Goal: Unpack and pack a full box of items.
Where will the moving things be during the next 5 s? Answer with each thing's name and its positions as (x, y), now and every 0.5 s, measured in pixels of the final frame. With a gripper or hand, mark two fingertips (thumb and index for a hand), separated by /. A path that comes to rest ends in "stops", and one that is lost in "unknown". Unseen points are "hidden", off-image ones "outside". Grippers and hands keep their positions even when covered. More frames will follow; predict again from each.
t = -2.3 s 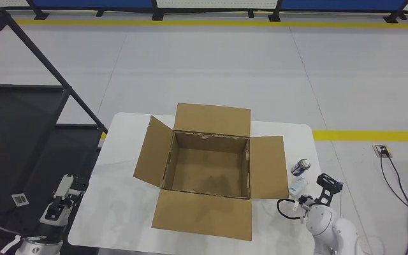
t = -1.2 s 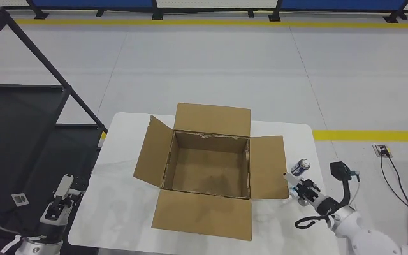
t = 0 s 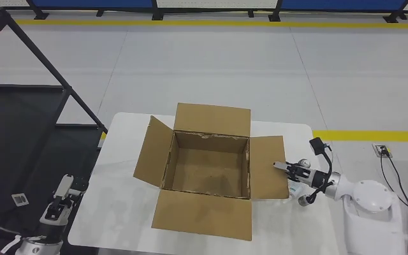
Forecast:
cardboard box: (207, 170) (203, 171) (195, 171) stops
small wire spool: (304, 201) (304, 201) (304, 201) (304, 201) (304, 201) (304, 201) (304, 201) (305, 200) (305, 201) (311, 178) (280, 164)
robot's right gripper: (273, 163)/(277, 167) (270, 168)/(270, 168) (262, 169)/(262, 169) (263, 166)/(268, 170) (288, 189)/(304, 190) (289, 187)/(305, 186) (307, 200)/(335, 184) (297, 209)/(328, 193) (296, 203)/(313, 194) (314, 177)/(320, 175) (267, 166)/(274, 161)

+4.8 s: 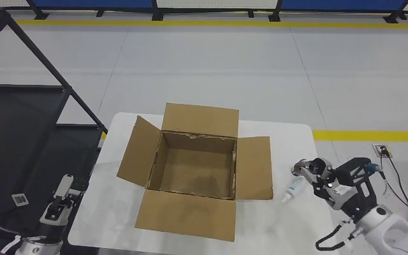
small wire spool: (315, 166) (238, 163) (209, 164) (208, 164) (208, 164) (200, 164) (188, 163) (182, 166) (188, 167) hidden hidden
robot's right gripper: (303, 166)/(309, 163) (231, 162)/(237, 158) (203, 162)/(210, 158) (203, 162)/(210, 158) (203, 162)/(210, 158) (203, 162)/(210, 158) (187, 161)/(193, 157) (178, 162)/(183, 158) (183, 165)/(190, 160) (167, 167)/(196, 150) (167, 158)/(204, 142)

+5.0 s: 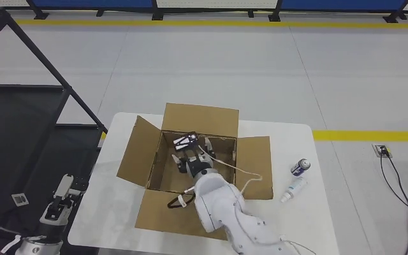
white spray bottle: (295, 189) (295, 189) (295, 189) (295, 189) hidden hidden hidden (306, 173) (249, 140) hidden hidden
robot's right gripper: (172, 157)/(210, 141) (281, 176)/(331, 188) (283, 185)/(324, 196) (283, 184)/(315, 197) (285, 184)/(307, 196) (280, 182)/(301, 193) (290, 188)/(297, 192) (313, 177)/(320, 182) (241, 144)/(250, 143) (191, 155)/(197, 151) (202, 170)/(208, 167)

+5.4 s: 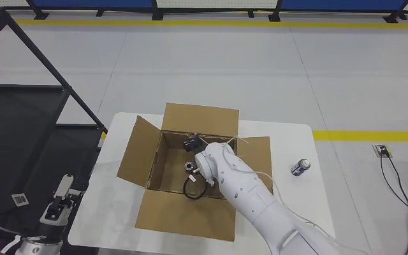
dark blue aerosol can: (300, 168) (300, 168) (300, 168) (300, 167) (300, 166) (301, 162) (305, 150) (266, 137) (228, 148) (205, 160) (209, 163)
robot's right gripper: (193, 173)/(215, 163) (181, 163)/(207, 150) (261, 149)/(308, 156) (285, 164)/(324, 179) (287, 159)/(310, 170) (299, 161)/(306, 165) (302, 148)/(310, 152) (264, 137)/(275, 137) (203, 153)/(211, 149) (203, 165)/(210, 161) (207, 165)/(214, 162)

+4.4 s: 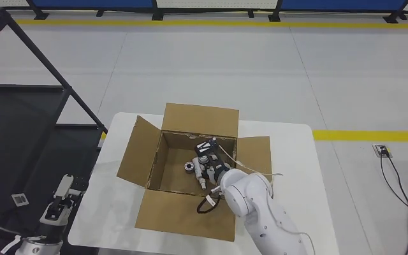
dark blue aerosol can: (204, 160) (209, 162) (210, 166) (214, 166) (215, 166) (215, 166) (215, 166) (215, 166) hidden hidden hidden
robot's left gripper: (80, 178)/(68, 177) (80, 178)/(68, 177) (80, 178)/(68, 177) (80, 178)/(68, 177) (80, 178)/(68, 177) (109, 168)/(114, 162) (138, 169)/(151, 168) (157, 173)/(173, 171) (158, 173)/(173, 170) (159, 175)/(171, 167) (161, 175)/(174, 166)
robot's right gripper: (202, 165)/(209, 161) (207, 164)/(214, 161) (204, 168)/(218, 162) (202, 164)/(223, 155) (190, 171)/(228, 150) (212, 160)/(242, 150) (274, 154)/(289, 163) (251, 157)/(268, 162) (217, 153)/(232, 153) (196, 157)/(215, 155) (193, 159)/(214, 156)

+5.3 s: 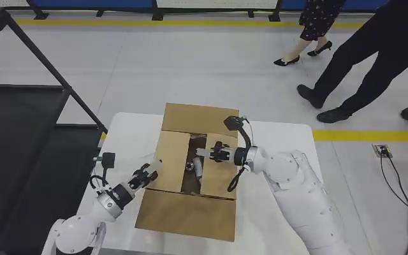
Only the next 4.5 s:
cardboard box: (193, 171) (193, 171) (193, 171) (194, 160) (194, 158) (194, 167) stops
human hand with wristwatch: outside (356, 41)/(360, 45) (327, 33)/(331, 37) (280, 30)/(283, 35) (257, 34)/(261, 38) (248, 34)/(252, 38) (206, 19)/(210, 24) (199, 22)/(203, 25) (182, 29)/(187, 32) (164, 36)/(170, 40)
robot's left gripper: (152, 169)/(160, 161) (115, 196)/(121, 188) (138, 229)/(143, 227) (144, 208)/(138, 201) (145, 186)/(144, 176) (152, 177)/(162, 168) (159, 174)/(171, 166) (144, 163)/(150, 150) (118, 164)/(115, 147) (127, 180)/(123, 157)
robot's right gripper: (196, 151)/(216, 148) (202, 145)/(222, 142) (231, 106)/(248, 118) (224, 107)/(240, 121) (228, 107)/(233, 116) (217, 123)/(227, 128) (214, 134)/(226, 150) (211, 142)/(221, 158) stops

